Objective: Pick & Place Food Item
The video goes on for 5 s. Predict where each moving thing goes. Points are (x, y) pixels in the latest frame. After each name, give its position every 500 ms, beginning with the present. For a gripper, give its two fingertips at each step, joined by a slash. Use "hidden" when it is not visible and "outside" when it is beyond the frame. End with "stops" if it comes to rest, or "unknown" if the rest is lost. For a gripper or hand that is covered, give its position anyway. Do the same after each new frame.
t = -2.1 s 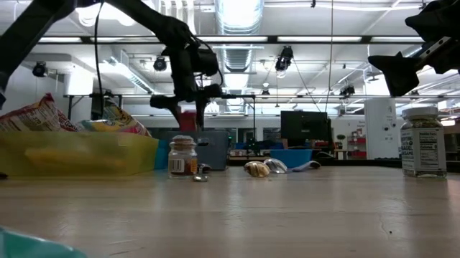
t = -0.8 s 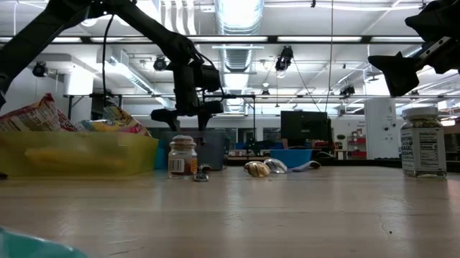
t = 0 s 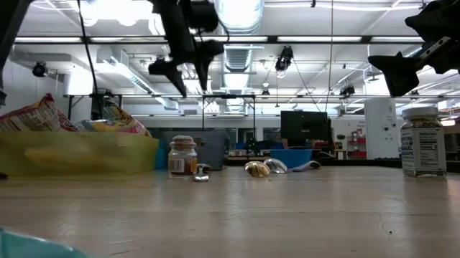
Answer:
small orange-label spice jar: (183, 158) (183, 158) (183, 158) (183, 158) (183, 158) (183, 158) (183, 158) (184, 158) (189, 144) (200, 111) (197, 114)
robot's left gripper: (185, 97)/(204, 91) (193, 62)/(205, 51) (182, 77)/(188, 65) (189, 116)/(190, 110) (193, 138)/(193, 138) (188, 152)/(188, 153) (190, 152)/(191, 152) (190, 152)/(190, 152) (201, 124)/(203, 122) (209, 85)/(218, 83) (192, 114)/(202, 112)

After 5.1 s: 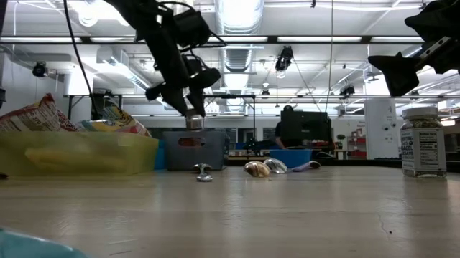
small orange-label spice jar: (194, 120) (186, 135) (179, 145) (178, 149) (177, 153) stops
robot's left gripper: (191, 118)/(201, 116) (181, 133)/(192, 131) (175, 143)/(186, 142) (173, 145)/(186, 143) (171, 145)/(190, 143) (194, 125)/(209, 121) (216, 66)/(226, 58) (177, 33)/(177, 20) (140, 31)/(130, 15) (137, 31)/(127, 15) (137, 33)/(127, 18)

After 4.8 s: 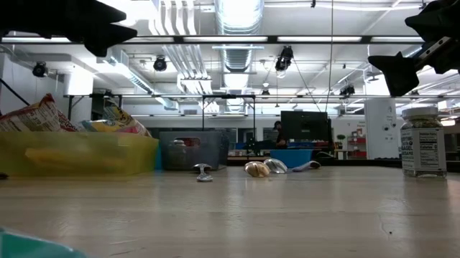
robot's left gripper: (137, 32)/(127, 16) (136, 39)/(126, 25) (134, 53)/(123, 42) (124, 82)/(110, 78) (112, 102)/(95, 103) stops
robot's right gripper: (405, 24)/(370, 59) (405, 24)/(370, 60) (405, 24)/(370, 59) (405, 24)/(370, 60) (390, 24)/(364, 60) (388, 9)/(364, 50) (377, 29)/(372, 63) (330, 30)/(339, 48) (373, 58)/(395, 62) (397, 89)/(423, 90) (402, 112)/(436, 115)

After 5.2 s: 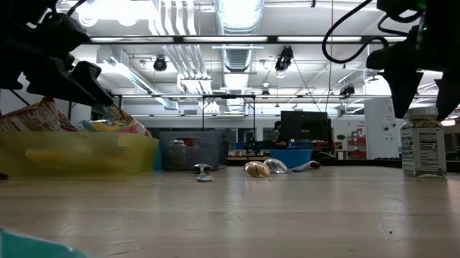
white-label bagel seasoning jar: (423, 143) (423, 143) (419, 143) (381, 120) (343, 98) (302, 82) (249, 92) (221, 106) (218, 124) (217, 143) (217, 146)
robot's right gripper: (400, 118)/(439, 121) (401, 130)/(439, 130) (405, 133)/(427, 132) (405, 132)/(428, 132) (359, 92)/(376, 95) (293, 72)/(306, 76) (242, 83)/(253, 86) (213, 99)/(222, 101) (212, 116)/(220, 118) (210, 135)/(219, 136) (210, 139)/(219, 140)

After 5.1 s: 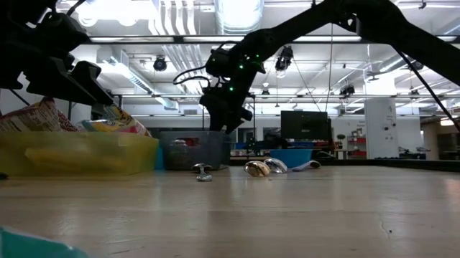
robot's right gripper: (210, 139)/(219, 140) (204, 131)/(217, 134) (209, 93)/(221, 99) (234, 47)/(248, 56) (274, 33)/(292, 41) (334, 34)/(364, 41) (429, 63)/outside outside outside outside outside

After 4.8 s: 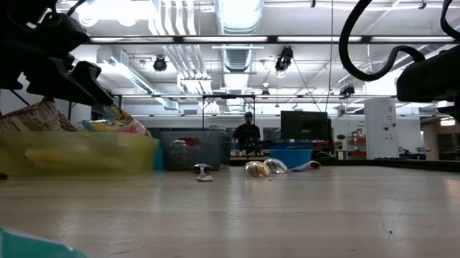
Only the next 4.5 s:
green-label spice jar: hidden hidden hidden (443, 143) (415, 142) (390, 138) (365, 120) (340, 102) (313, 94) (285, 76)
robot's right gripper: outside outside outside (391, 139)/(423, 148) (353, 124)/(378, 133) (337, 117)/(358, 126) (329, 93)/(347, 103) (307, 64)/(323, 72) (283, 72)/(302, 74) (255, 50)/(276, 53)

